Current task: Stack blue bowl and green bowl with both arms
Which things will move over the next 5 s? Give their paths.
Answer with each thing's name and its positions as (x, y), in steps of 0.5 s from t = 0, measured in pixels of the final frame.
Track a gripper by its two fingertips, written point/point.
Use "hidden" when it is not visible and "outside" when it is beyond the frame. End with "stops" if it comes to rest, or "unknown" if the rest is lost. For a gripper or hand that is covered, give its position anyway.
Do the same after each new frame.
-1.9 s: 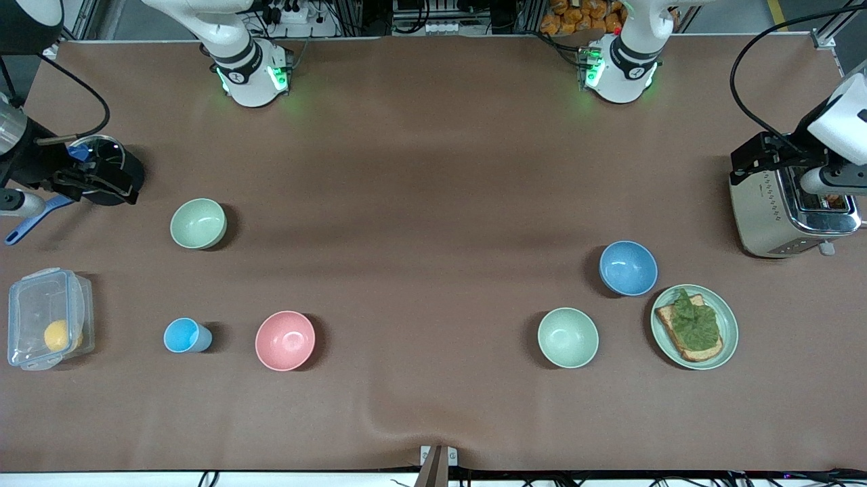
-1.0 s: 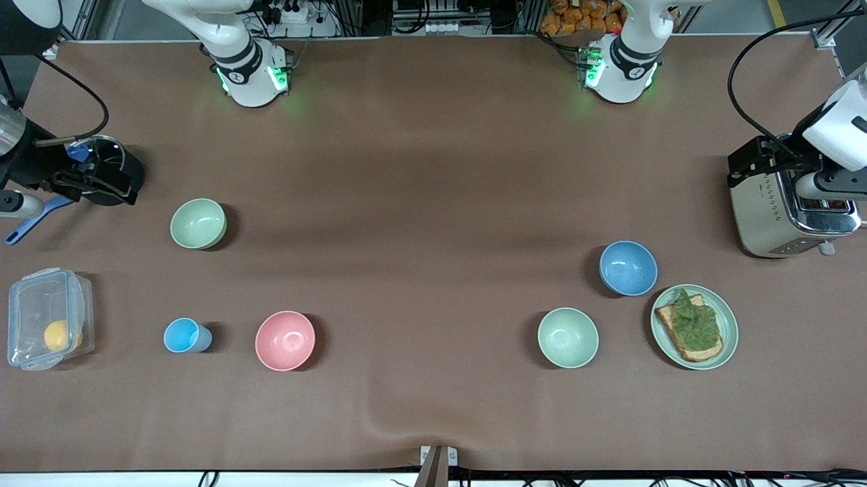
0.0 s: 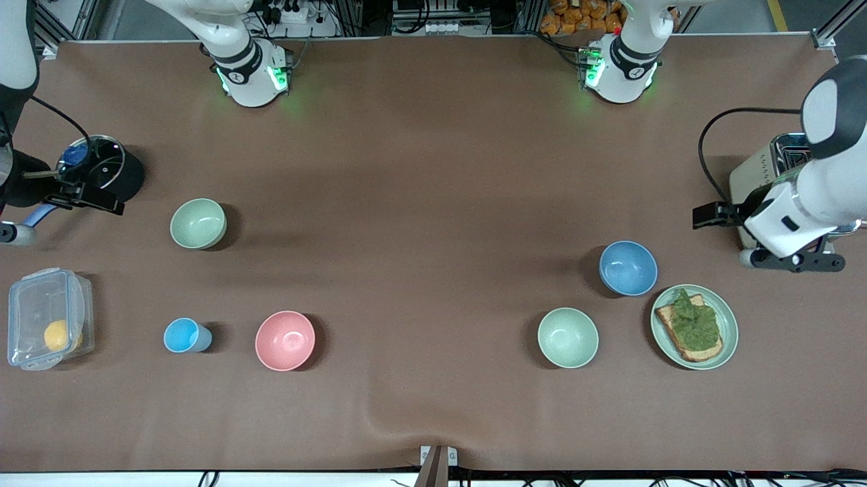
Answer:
pale green bowl: (198, 223) (198, 223) (198, 223) (198, 223) (200, 225) (208, 231) (250, 229) (351, 224) (392, 219) (422, 213) (436, 211)
blue bowl: (629, 268) (629, 268) (629, 268) (629, 268) (629, 268) (629, 268) (629, 268) (630, 264) (614, 264) (596, 265) (550, 259)
robot's left gripper: (696, 225)/(745, 228) (674, 251)/(718, 253) (662, 270)/(704, 271) (653, 270)/(692, 270) (642, 262)/(678, 261) (637, 262)/(672, 261) (636, 264)/(664, 264) (650, 267)/(654, 267) (661, 274)/(663, 274) (647, 267)/(649, 267) (571, 252)/(573, 252)
robot's right gripper: (76, 206)/(122, 211) (119, 236)/(159, 238) (145, 242)/(180, 241) (144, 242)/(176, 239) (166, 238)/(187, 236) (186, 235)/(187, 235) (225, 230)/(227, 230) (329, 220)/(330, 220) (388, 204)/(389, 205) (415, 202)/(417, 203) (407, 206)/(419, 213)

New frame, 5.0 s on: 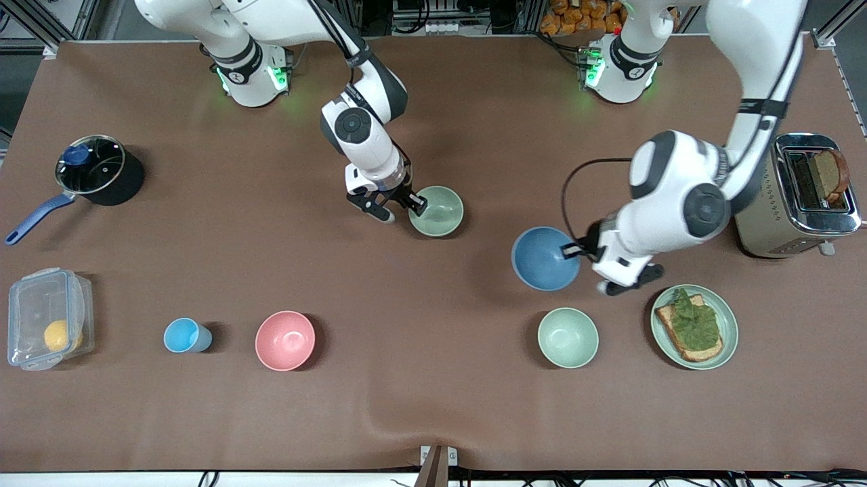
blue bowl: (546, 258) (489, 249) (471, 248) (462, 222) (455, 201) (450, 195) (445, 196) (444, 202) (441, 204) stops
robot's left gripper: (565, 251)/(568, 250) (507, 239)/(509, 238) (487, 234)/(489, 233) (475, 208)/(477, 206) (475, 193)/(477, 193) (470, 188)/(472, 187) (466, 193)/(468, 192) (465, 196)/(467, 195) (462, 198)/(464, 197) (458, 200)/(460, 199) (455, 199)/(456, 198)
robot's right gripper: (406, 206)/(419, 213) (388, 203)/(407, 229) (392, 213)/(401, 243) (399, 213)/(406, 244) (400, 207)/(408, 239) stops

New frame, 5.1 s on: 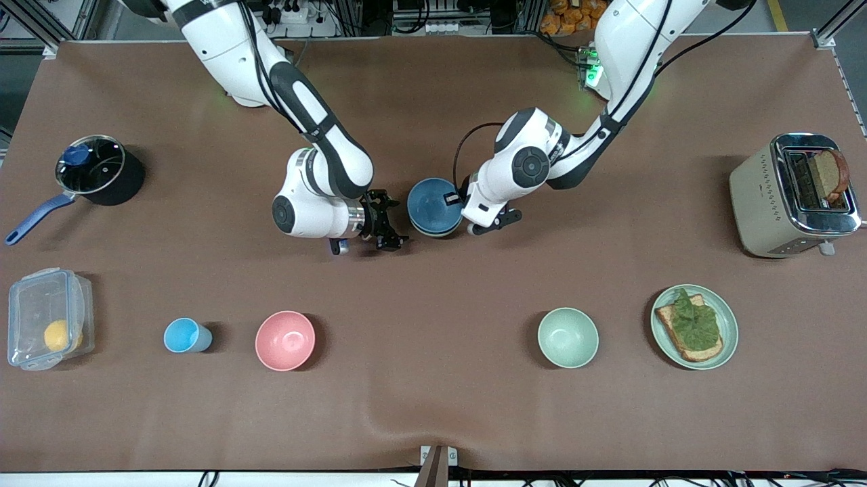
robot's left gripper: (454, 199)/(456, 198) (446, 204)/(461, 198) (443, 198)/(476, 187) (483, 211)/(519, 197) (566, 240)/(605, 219) (615, 251)/(656, 228) (633, 239)/(676, 217) (668, 221)/(716, 205) (718, 188)/(773, 183) (723, 175)/(781, 174) (724, 166)/(782, 167)
robot's right gripper: (397, 205)/(406, 237) (397, 205)/(406, 237) (391, 204)/(401, 236) (367, 195)/(380, 227) (317, 188)/(336, 219) (239, 186)/(265, 214) (151, 196)/(184, 215) (106, 190)/(143, 198) (71, 185)/(114, 190) stops

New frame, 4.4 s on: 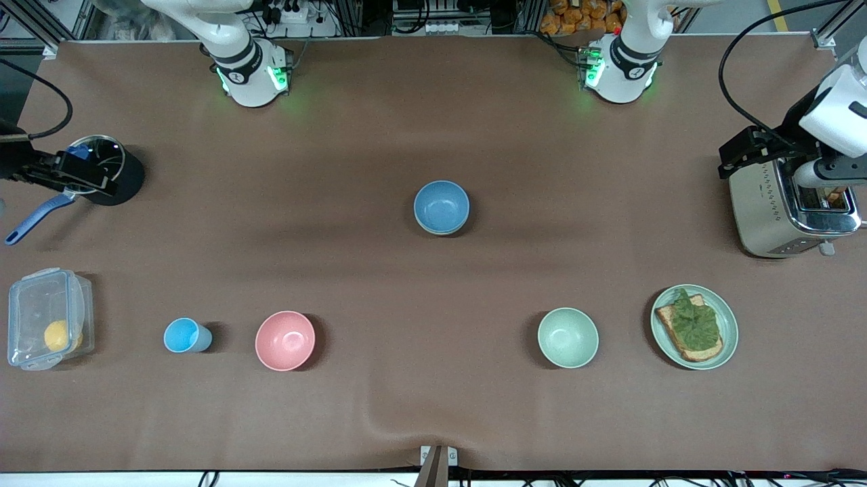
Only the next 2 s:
robot's left gripper: (723, 175)/(780, 173) (724, 167)/(782, 169) (724, 163)/(782, 165) (715, 161)/(773, 165) (714, 159)/(772, 163)

